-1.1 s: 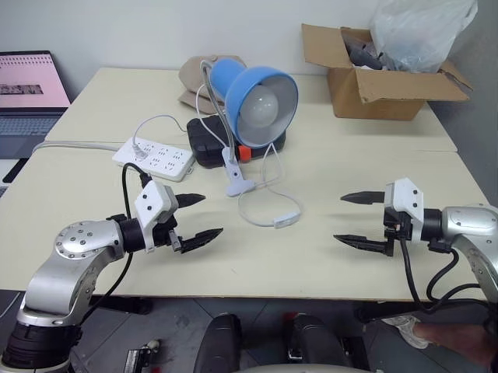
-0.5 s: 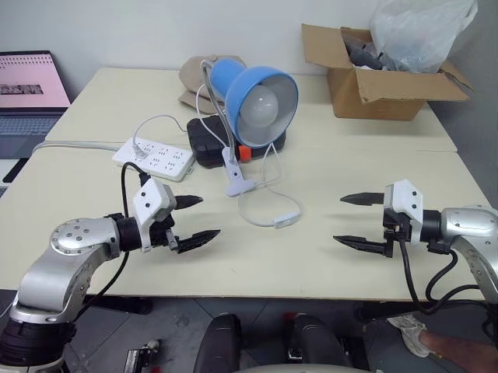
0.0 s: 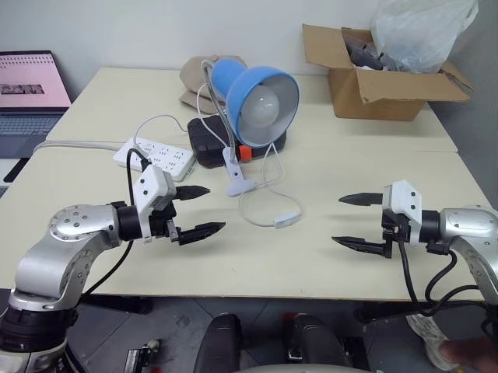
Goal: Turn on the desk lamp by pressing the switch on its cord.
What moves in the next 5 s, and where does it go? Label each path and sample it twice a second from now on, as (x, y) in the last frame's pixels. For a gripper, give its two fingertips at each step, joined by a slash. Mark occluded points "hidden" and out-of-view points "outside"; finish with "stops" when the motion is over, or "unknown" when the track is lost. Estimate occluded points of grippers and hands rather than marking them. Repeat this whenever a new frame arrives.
white inline cord switch: (287, 220) (287, 220) (287, 220) (287, 220) (286, 221) (276, 220) stops
left gripper: (211, 190)/(226, 223) (254, 199)/(263, 232) (274, 212)/(281, 241) (282, 216)/(287, 235) (281, 219)/(283, 227) (271, 216)/(273, 226) (270, 218)/(271, 228) (269, 218)/(271, 228) (269, 219)/(271, 229) (269, 218)/(271, 228) (273, 213)/(274, 228)
right gripper: (338, 200)/(331, 238) (340, 208)/(330, 242) (341, 225)/(329, 259) (343, 229)/(331, 264) (339, 221)/(327, 258) (309, 200)/(300, 240) (278, 203)/(272, 238) (275, 207)/(272, 235) (275, 213)/(273, 231) (275, 214)/(275, 232) (292, 211)/(287, 237)

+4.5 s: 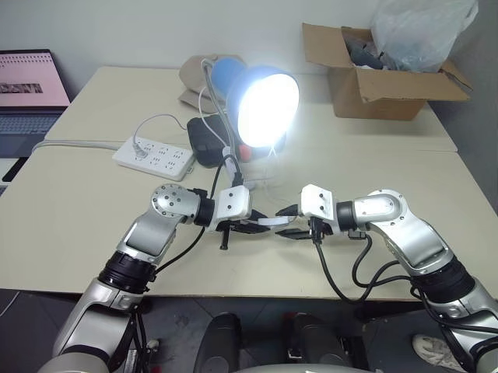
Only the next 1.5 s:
left gripper: (269, 218)/(271, 228) (273, 213)/(274, 228) (276, 208)/(277, 227) (269, 191)/(269, 220)
right gripper: (275, 214)/(275, 232) (292, 211)/(287, 237) (309, 208)/(300, 242) (321, 205)/(310, 244)

